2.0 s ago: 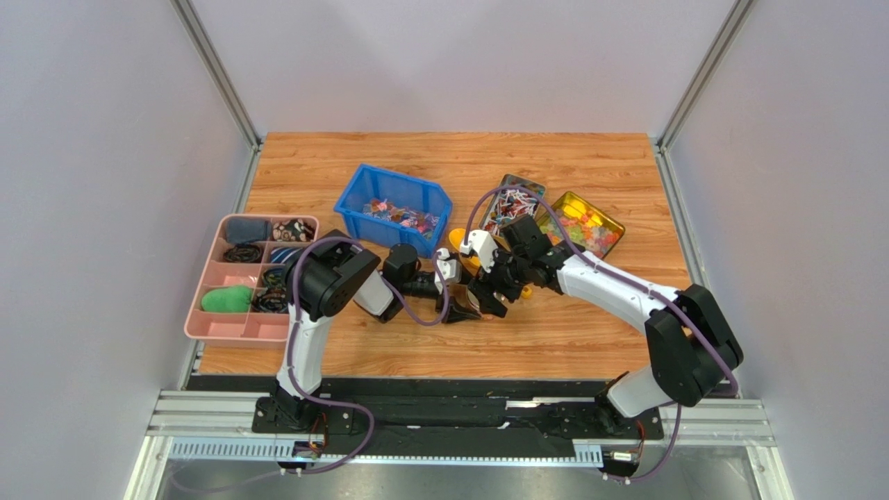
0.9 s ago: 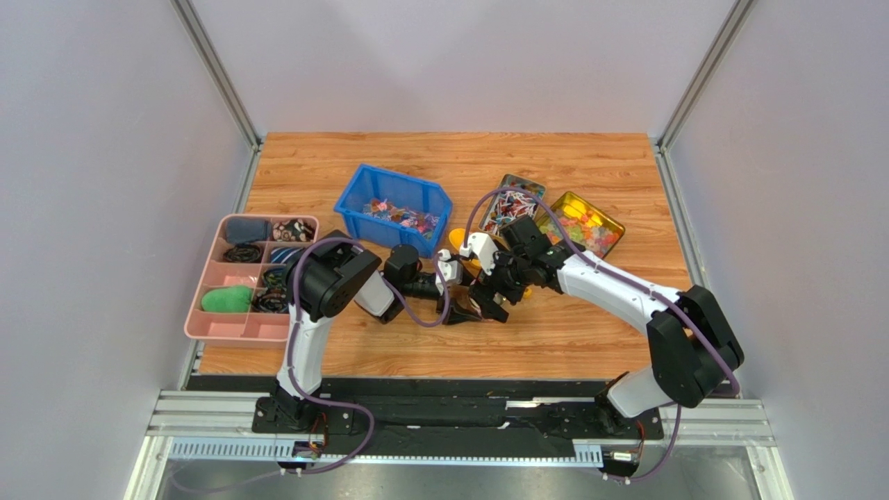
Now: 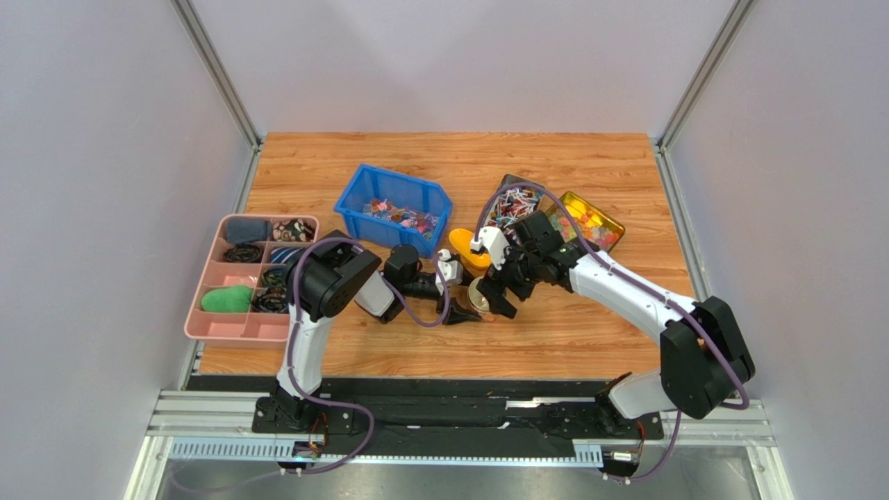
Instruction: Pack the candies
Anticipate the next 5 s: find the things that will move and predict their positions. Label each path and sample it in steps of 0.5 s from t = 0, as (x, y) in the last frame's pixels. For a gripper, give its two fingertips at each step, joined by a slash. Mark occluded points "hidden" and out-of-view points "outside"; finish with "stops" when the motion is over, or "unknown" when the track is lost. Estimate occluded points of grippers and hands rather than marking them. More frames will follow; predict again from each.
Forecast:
robot's right gripper: (492, 311)/(507, 279) (489, 292)/(506, 262) (487, 297)/(503, 270) (479, 277)/(488, 260) (479, 284)/(487, 268) (473, 283)/(480, 269) (476, 281)/(480, 274) (490, 280)/(492, 277) (497, 291)/(507, 272) (482, 290)/(483, 287) (480, 287)/(483, 281)

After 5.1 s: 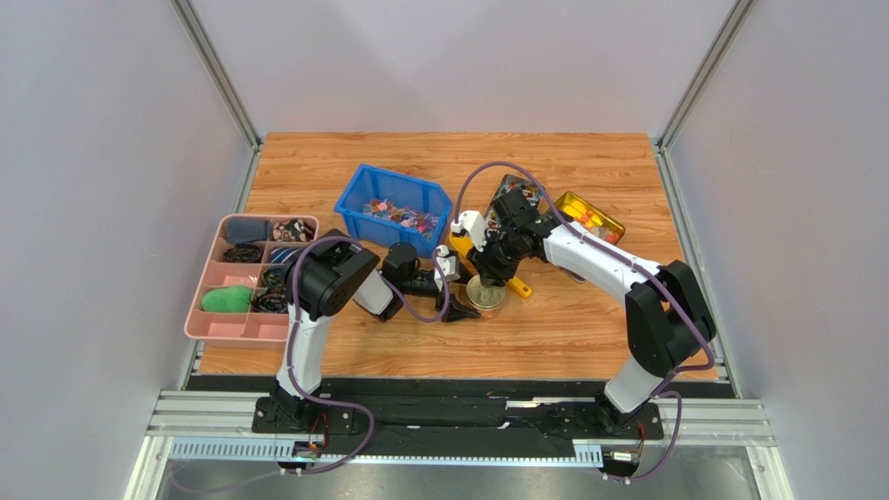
robot's right gripper: (483, 284)/(487, 276) (483, 278)/(487, 270) (487, 276)/(489, 273) (498, 286)/(500, 283) (503, 296)/(506, 291) (482, 274)/(489, 261) (477, 282)/(482, 273) (476, 279)/(479, 272) (481, 278)/(483, 275) (488, 283)/(489, 281) (495, 289)/(496, 287)

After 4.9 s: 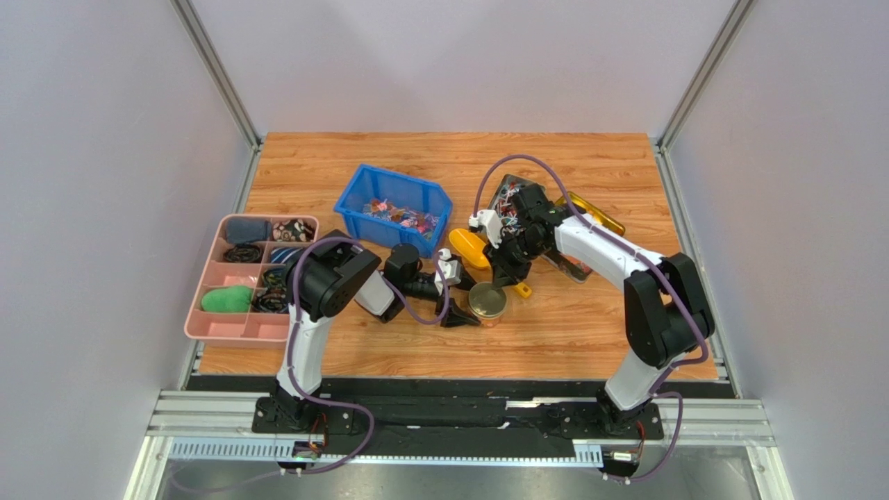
robot's left gripper: (484, 291)/(481, 320) (483, 292)/(480, 321) (481, 283)/(481, 311) (480, 282)/(480, 311) (480, 282)/(480, 311) (480, 282)/(480, 311) (481, 283)/(481, 312) (483, 289)/(481, 317) (480, 289)/(479, 320) (471, 285)/(470, 319) (449, 269)/(448, 307)
robot's right gripper: (494, 288)/(495, 286) (501, 297)/(503, 293) (478, 276)/(482, 268) (474, 279)/(478, 272) (473, 278)/(477, 270) (474, 275)/(476, 271) (480, 275)/(481, 273) (490, 282)/(491, 280) (498, 292)/(500, 288) (500, 298)/(502, 294) (494, 302)/(497, 298)

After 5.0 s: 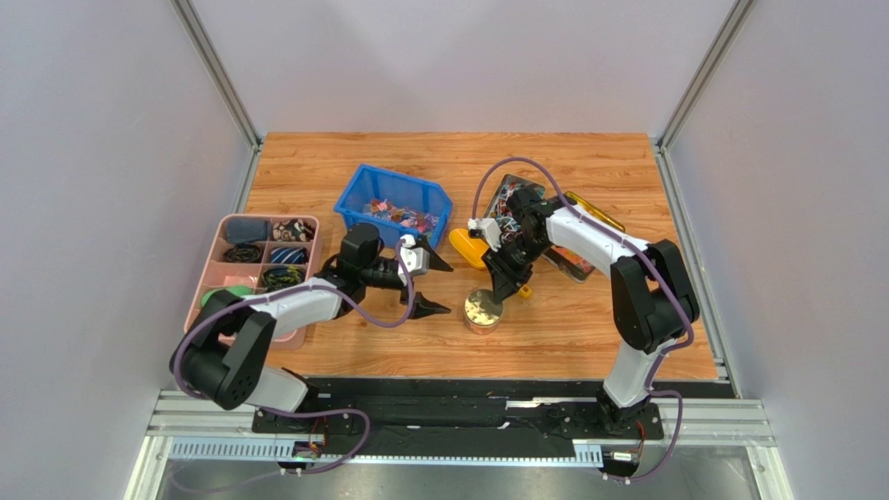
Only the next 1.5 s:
candy jar with gold lid: (482, 311) (467, 318) stops
robot's left gripper: (452, 271)/(450, 309) (416, 246)/(420, 284) (380, 199)/(393, 241) (331, 178)/(349, 215)
robot's right gripper: (495, 302)/(498, 298) (475, 301)/(480, 293) (505, 251)/(528, 222) (558, 255)/(591, 216)

